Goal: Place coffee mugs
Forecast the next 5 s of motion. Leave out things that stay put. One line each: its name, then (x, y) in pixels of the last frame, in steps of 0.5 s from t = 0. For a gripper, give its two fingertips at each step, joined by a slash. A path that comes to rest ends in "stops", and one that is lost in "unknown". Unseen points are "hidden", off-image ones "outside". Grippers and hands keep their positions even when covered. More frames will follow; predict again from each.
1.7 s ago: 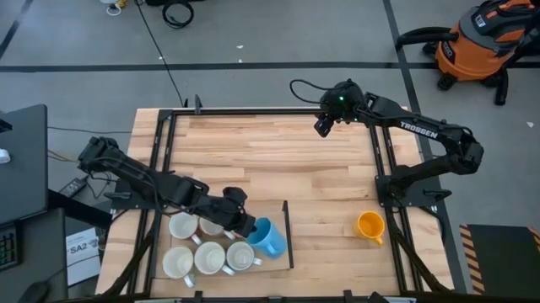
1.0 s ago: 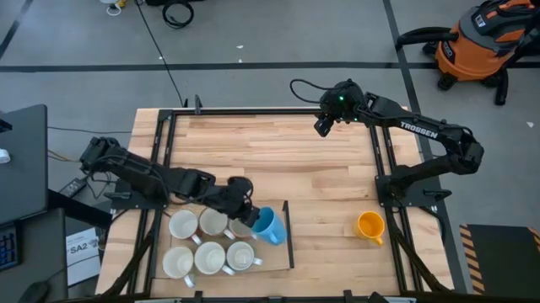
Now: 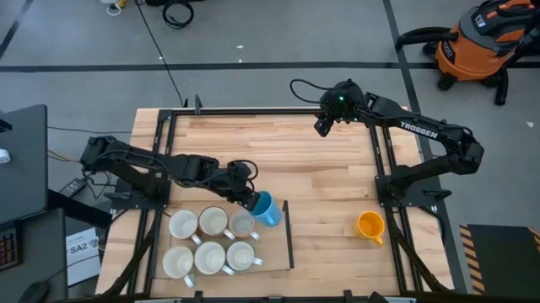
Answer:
robot's left gripper: (254, 200)/(255, 201) (254, 202)/(254, 203) (255, 203)/(255, 204) (254, 203)/(255, 204) (255, 202)/(258, 205) (257, 201)/(260, 207) (255, 188)/(258, 195) (227, 162)/(228, 171) (201, 163)/(200, 172) stops
robot's right gripper: (315, 115)/(321, 108) (311, 116)/(317, 109) (310, 120)/(315, 113) (307, 119)/(312, 111) (307, 118)/(312, 111) (307, 118)/(312, 111) (304, 123)/(308, 116) (300, 145)/(303, 139) (318, 174)/(322, 167) (345, 215)/(352, 209) (357, 223)/(366, 216)

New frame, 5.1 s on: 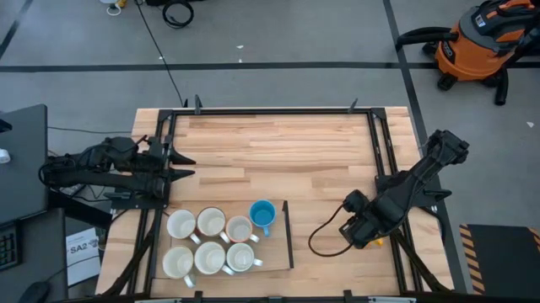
yellow mug: (370, 226) (370, 226) (370, 226) (370, 226) (370, 226) (364, 226) (358, 232) (322, 238) (291, 235) (274, 241) (269, 242)
robot's right gripper: (356, 224)/(365, 217) (356, 228)/(365, 221) (355, 229)/(363, 221) (354, 229)/(363, 222) (359, 229)/(363, 225) (358, 231)/(359, 231) (350, 237)/(351, 237) (322, 240)/(323, 239) (295, 237)/(296, 236) (276, 249)/(277, 248) (272, 248)/(272, 247)

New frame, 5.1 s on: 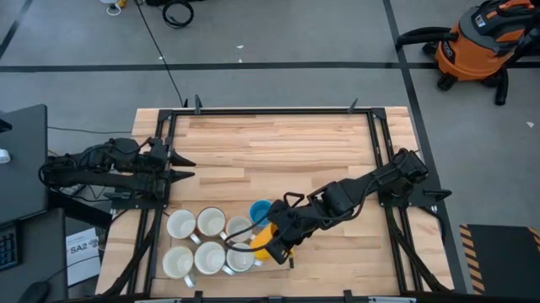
yellow mug: (269, 242) (275, 239) (286, 237) (276, 239) (270, 240) (267, 239) (273, 238) (300, 235) (326, 232) hidden hidden
robot's left gripper: (197, 165)/(196, 174) (197, 165)/(196, 174) (197, 166)/(196, 174) (197, 166)/(196, 174) (197, 166)/(196, 175) (215, 165)/(214, 173) (232, 178)/(230, 187) stops
robot's right gripper: (272, 248)/(272, 247) (277, 243)/(278, 242) (290, 242)/(291, 241) (279, 244)/(279, 244) (272, 245)/(273, 245) (270, 244)/(271, 243) (274, 250)/(274, 249) (304, 262)/(304, 260) (326, 240)/(326, 239) (338, 233)/(339, 232) (338, 229)/(340, 228)

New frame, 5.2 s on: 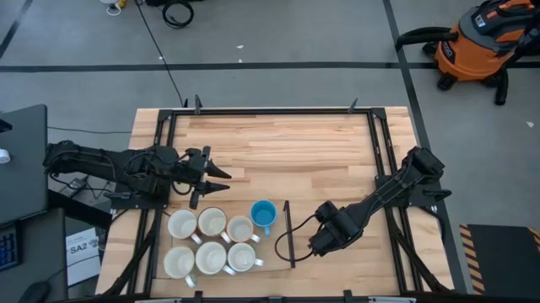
robot's right gripper: (337, 230)/(338, 229) (335, 233)/(336, 232) (334, 233)/(337, 231) (331, 236)/(337, 231) (328, 238)/(335, 232) (342, 243)/(347, 235) (362, 250)/(367, 242) (360, 245)/(364, 238) (353, 244)/(358, 237) (347, 242)/(352, 235) (346, 240)/(350, 235)

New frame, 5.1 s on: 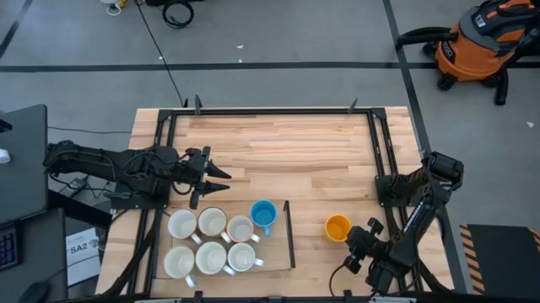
yellow mug: (338, 229) (333, 249) (324, 265) (305, 266) (286, 267) (270, 273) (266, 294) (274, 288) (276, 277) (277, 268) (277, 262)
robot's right gripper: (346, 240)/(349, 237) (344, 253)/(346, 251) (335, 277)/(336, 274) (321, 280)/(322, 277) (296, 267)/(297, 264) (285, 284)/(285, 281) outside outside/(284, 300) (287, 291)/(289, 288) (288, 282)/(289, 279) (287, 275)/(289, 273)

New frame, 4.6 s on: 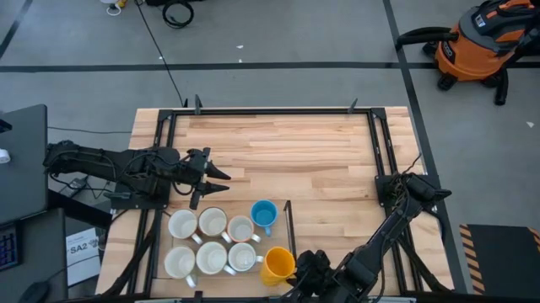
blue mug: (265, 215) (265, 214) (263, 207) (260, 198) (256, 190) (255, 188) (253, 185) (250, 182) stops
yellow mug: (278, 267) (277, 261) (277, 250) (279, 233) (275, 221) (273, 219) (272, 214) (270, 210) stops
clear tray with black edges: (226, 238) (227, 237) (227, 233) (226, 226) (225, 222) (224, 221) (223, 219) stops
white mug with dark rim: (213, 222) (214, 222) (214, 218) (212, 213) (210, 209) (209, 208) (207, 206) stops
white mug with orange rim: (241, 229) (242, 228) (242, 222) (240, 214) (239, 208) (237, 206) (235, 203) (233, 200) stops
cream mug: (181, 263) (182, 263) (184, 261) (186, 257) (188, 253) stops
cream mug: (213, 258) (213, 257) (215, 252) (218, 246) (218, 241) (218, 239) (218, 236) stops
small white mug with green rim: (243, 257) (244, 255) (245, 249) (246, 240) (246, 232) (246, 230) (245, 226) stops
robot's right gripper: (288, 280)/(290, 277) (286, 273)/(288, 271) (284, 262)/(286, 260) (288, 245)/(291, 242) (283, 233)/(285, 231) (281, 230)/(283, 228) (278, 227)/(281, 225) (274, 224)/(279, 221) (272, 225)/(279, 220) (278, 222)/(285, 217) (298, 203)/(305, 197)

